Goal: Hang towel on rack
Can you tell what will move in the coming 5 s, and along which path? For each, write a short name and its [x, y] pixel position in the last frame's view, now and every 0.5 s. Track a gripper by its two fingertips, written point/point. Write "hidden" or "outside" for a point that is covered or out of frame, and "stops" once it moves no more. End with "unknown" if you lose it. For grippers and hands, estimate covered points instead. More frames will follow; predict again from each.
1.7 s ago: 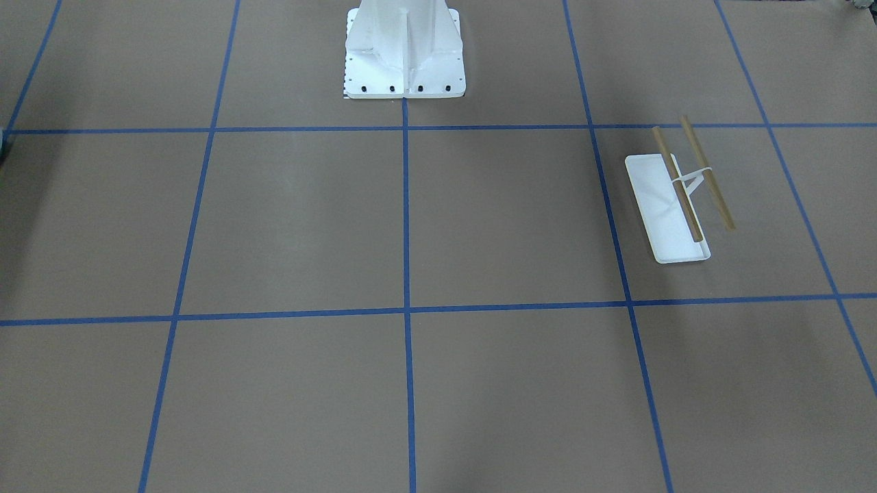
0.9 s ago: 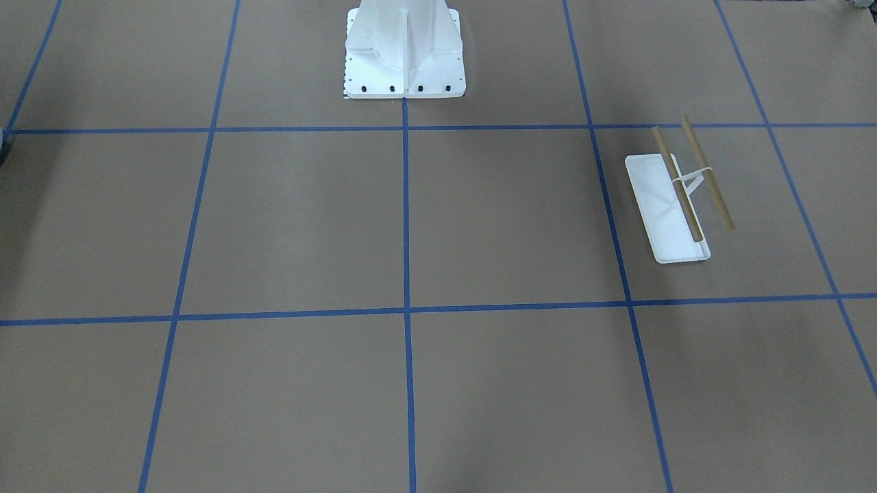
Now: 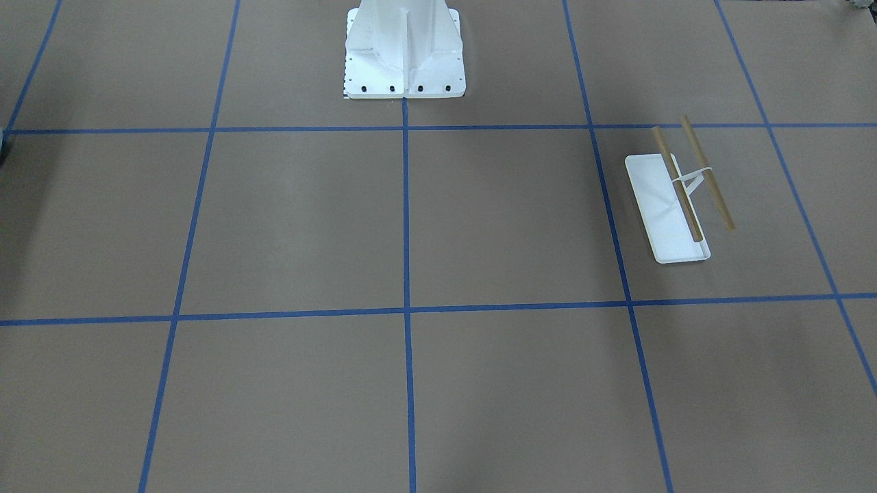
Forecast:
blue and grey towel: [1, 142] [1, 142] [1, 142] [1, 142] hidden hidden hidden hidden [12, 194] [58, 211] [103, 229]
robot's left gripper: outside outside outside outside outside outside outside outside outside outside/[857, 244] [718, 244]/[670, 252]
robot's right gripper: outside outside outside outside outside outside outside outside outside outside [64, 205]/[60, 208]

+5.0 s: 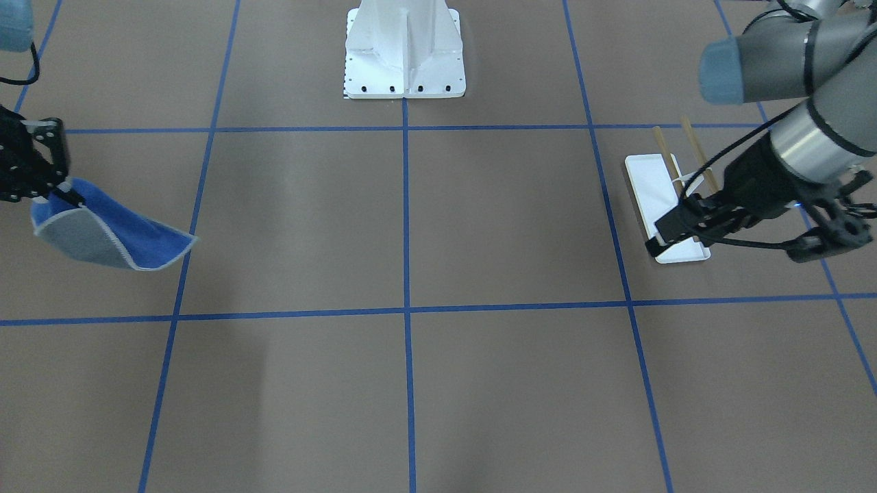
blue and grey towel: [107, 230] [214, 209] [322, 188] [337, 180] [350, 173] [353, 172] [355, 171] [425, 181] [498, 191] [561, 190] [617, 184]
robot's left gripper: [702, 243]/[655, 251] [578, 237]/[533, 242] [491, 222]/[447, 225] [427, 210]/[383, 208] [407, 204]/[366, 203] [390, 213]/[382, 213] [387, 214]/[386, 214] [423, 212]/[423, 212] [516, 184]/[515, 184] [644, 142]/[643, 142] [701, 137]/[701, 137]
robot's right gripper: [81, 207]/[76, 209] [240, 199]/[236, 201] [316, 171]/[312, 173] [343, 161]/[340, 163] [345, 160]/[342, 162] [348, 158]/[344, 160] [351, 155]/[347, 157] [343, 152]/[302, 170] [279, 175]/[219, 193] [214, 198]/[150, 208] [198, 214]/[133, 221]

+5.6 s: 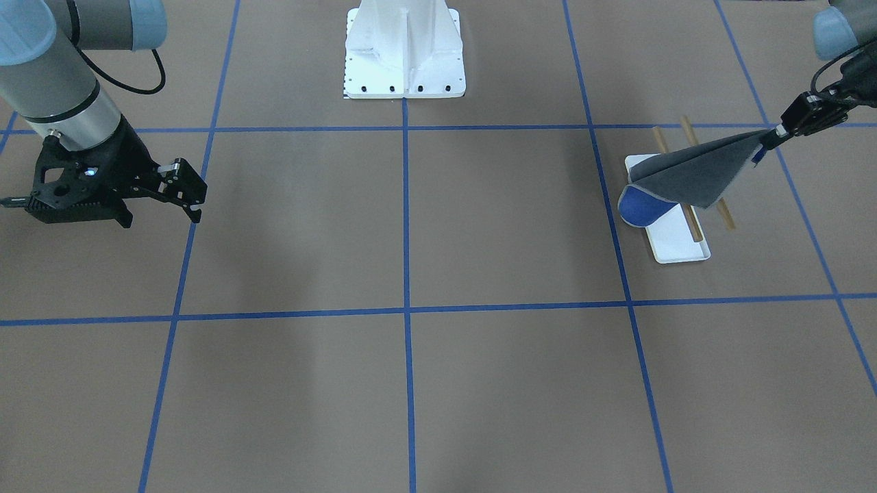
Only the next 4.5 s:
robot's left gripper: [762, 146]/[762, 146] [782, 149]/[781, 149] [788, 155]/[786, 155] [819, 170]/[790, 162] [872, 197]/[834, 194] outside outside outside outside outside
robot's right gripper: [196, 219]/[131, 225] [197, 219]/[132, 225] [197, 218]/[133, 224] [198, 215]/[134, 222] [154, 228]/[88, 229] [12, 250]/outside outside outside outside outside

